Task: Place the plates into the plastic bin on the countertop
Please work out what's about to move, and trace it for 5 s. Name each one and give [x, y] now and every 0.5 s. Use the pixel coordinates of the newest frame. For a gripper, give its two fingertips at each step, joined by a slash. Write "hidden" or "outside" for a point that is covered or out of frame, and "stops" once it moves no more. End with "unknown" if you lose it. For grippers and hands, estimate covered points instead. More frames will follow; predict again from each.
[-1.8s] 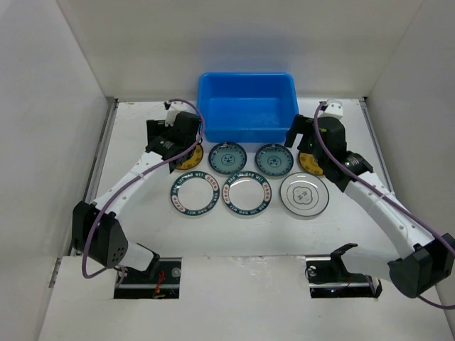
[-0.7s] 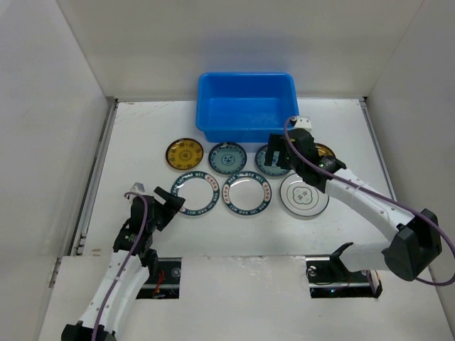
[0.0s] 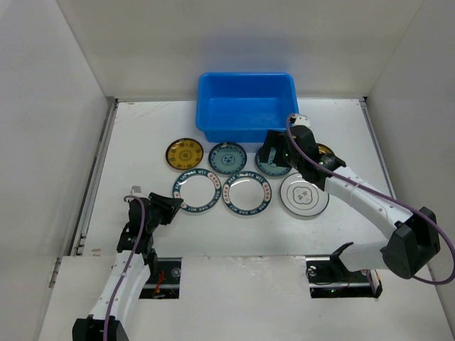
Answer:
white plate with green lettered rim: [197, 190] [197, 190] [198, 189] [203, 185] [193, 188] [189, 162] [218, 103] [239, 98] [245, 111] [246, 116] [245, 117]
robot's left gripper: [178, 205]/[181, 200] [178, 212]/[182, 204] [180, 207]/[184, 199] [187, 200]/[187, 198] [176, 200]/[177, 199] [169, 182]/[170, 181] [202, 90]/[203, 89] [226, 100]/[227, 100] [228, 113]/[233, 112] [219, 117]/[239, 116] [199, 103]/[224, 106]
robot's right gripper: [260, 152]/[283, 155] [264, 148]/[287, 152] [276, 141]/[298, 147] [281, 142]/[302, 149] [281, 140]/[302, 147] [279, 138]/[300, 144] [284, 144]/[305, 150] [289, 156]/[310, 161] [289, 161]/[311, 165] [286, 165]/[308, 168] [269, 172]/[291, 171]

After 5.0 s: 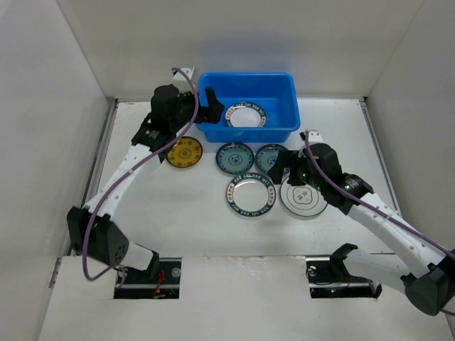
white plate with green lettered rim: [251, 194] [251, 194] [251, 194] [251, 194] [251, 194] [247, 195] [232, 203] [233, 106] [243, 104] [251, 114] [247, 117]
robot's left gripper: [199, 103]/[224, 107] [203, 120]/[226, 125] [198, 129]/[222, 129] [163, 153]/[190, 147] [156, 173]/[183, 166] [157, 178]/[183, 171] [156, 180]/[182, 173] [159, 185]/[184, 177] [164, 194]/[187, 186] [170, 196]/[192, 190] [195, 193]/[217, 187]
robot's right gripper: [269, 172]/[291, 171] [261, 174]/[283, 174] [269, 192]/[289, 196] [269, 206]/[285, 216] [262, 203]/[273, 211] [260, 203]/[266, 207] [251, 207]/[251, 207] [255, 113]/[255, 113] [260, 107]/[260, 107] [270, 118]/[270, 118] [265, 115]/[282, 119]

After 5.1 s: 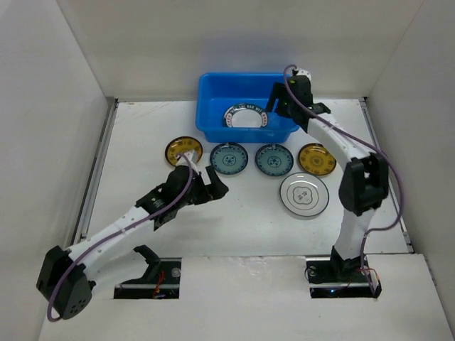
white plate with thin dark rim: [304, 195] [304, 195] [304, 195] [305, 195] [292, 192] [254, 138] [236, 95] [241, 112] [243, 115] stops
robot's left gripper: [206, 192]/[227, 188] [255, 199]/[270, 196] [276, 202]/[285, 200] [283, 198]/[285, 197] [271, 196]/[272, 195] [230, 147]/[231, 147] [220, 105]/[221, 104] [224, 115]/[227, 114] [222, 106]/[242, 104] [184, 87]/[211, 84] [167, 154]/[193, 147]
robot's right gripper: [269, 105]/[287, 110] [281, 121]/[304, 123] [293, 135]/[316, 138] [295, 141]/[318, 144] [296, 141]/[318, 144] [310, 133]/[331, 139] [306, 139]/[324, 147] [314, 150]/[330, 160] [317, 167]/[328, 181] [310, 168]/[316, 182] [317, 166]/[318, 176]

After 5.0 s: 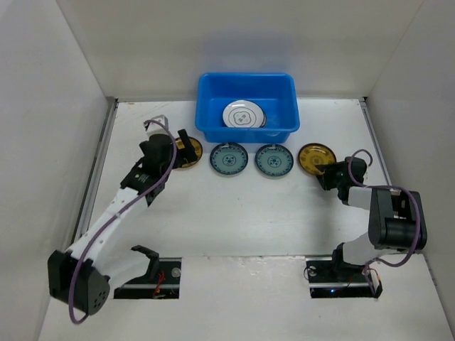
yellow patterned plate: [317, 159] [326, 134] [336, 109] [268, 84] [252, 107] [247, 114] stops
yellow patterned plate: [183, 152] [183, 152] [183, 152] [183, 152] [183, 152] [183, 152] [183, 152] [183, 152] [175, 149] [158, 109] [225, 81]
robot's left gripper: [167, 154]/[192, 147] [151, 169]/[177, 159] [151, 171]/[177, 161] [153, 186]/[176, 173] [150, 192]/[173, 177] [156, 192]/[178, 177] [163, 187]/[177, 169] [173, 168]/[177, 155] [174, 161]/[174, 160] [142, 114]/[142, 113] [213, 93]/[214, 92]
robot's right gripper: [317, 166]/[318, 176] [319, 172]/[319, 172] [340, 132]/[340, 132] [276, 99]/[276, 99] [263, 113]/[264, 113] [255, 113]/[265, 119] [257, 101]/[273, 107] [276, 119]/[293, 125] [291, 134]/[307, 140] [295, 138]/[310, 146] [314, 147]/[328, 155]

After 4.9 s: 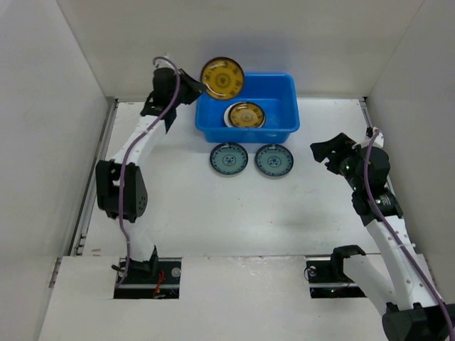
yellow patterned plate: [222, 78] [249, 102] [251, 114] [248, 114] stops
teal patterned plate: [274, 160] [274, 160] [274, 160] [274, 160] [274, 160] [274, 160] [267, 162] [246, 140] [240, 109] [246, 107] [249, 114]
robot's left gripper: [205, 86]/[205, 86] [234, 104]/[234, 104] [235, 114]/[238, 114] [221, 92]/[243, 90] [194, 71]/[223, 69] [179, 139]/[206, 135] [163, 153]/[190, 146] [163, 163]/[189, 156] [180, 183]/[202, 174] [181, 188]/[201, 178] [183, 191]/[203, 181]
robot's right gripper: [312, 144]/[327, 152] [315, 164]/[329, 172] [314, 168]/[328, 177] [302, 169]/[313, 180] [291, 166]/[298, 178] [284, 168]/[288, 177] [281, 171]/[281, 171] [258, 175]/[258, 175] [256, 97]/[256, 97] [260, 112]/[261, 112] [260, 113]/[268, 117]

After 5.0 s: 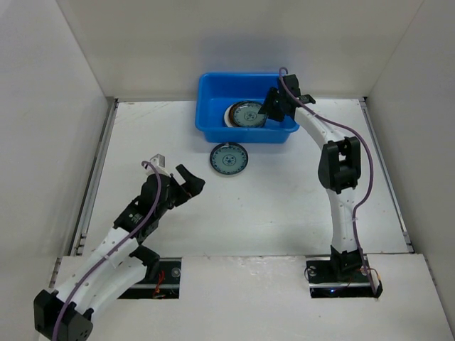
teal patterned plate: [229, 158] [229, 158] [229, 158] [230, 158] [226, 161] [203, 117] [231, 106] [244, 108] [248, 113] stops
robot's left gripper: [183, 191]/[203, 181] [194, 185]/[210, 171] [210, 183]/[218, 170] [223, 170]/[224, 164] [219, 173]/[220, 172] [192, 132]/[193, 131] [222, 107]/[223, 107] [231, 110]/[233, 109] [221, 101]/[243, 102] [146, 110]/[175, 104] [126, 195]/[151, 179]
robot's right gripper: [260, 113]/[269, 117] [260, 115]/[277, 116] [283, 121]/[303, 122] [295, 148]/[315, 148] [301, 151]/[320, 153] [303, 147]/[320, 151] [307, 146]/[324, 151] [308, 155]/[325, 160] [308, 157]/[325, 162] [289, 144]/[307, 149] [259, 132]/[281, 135]

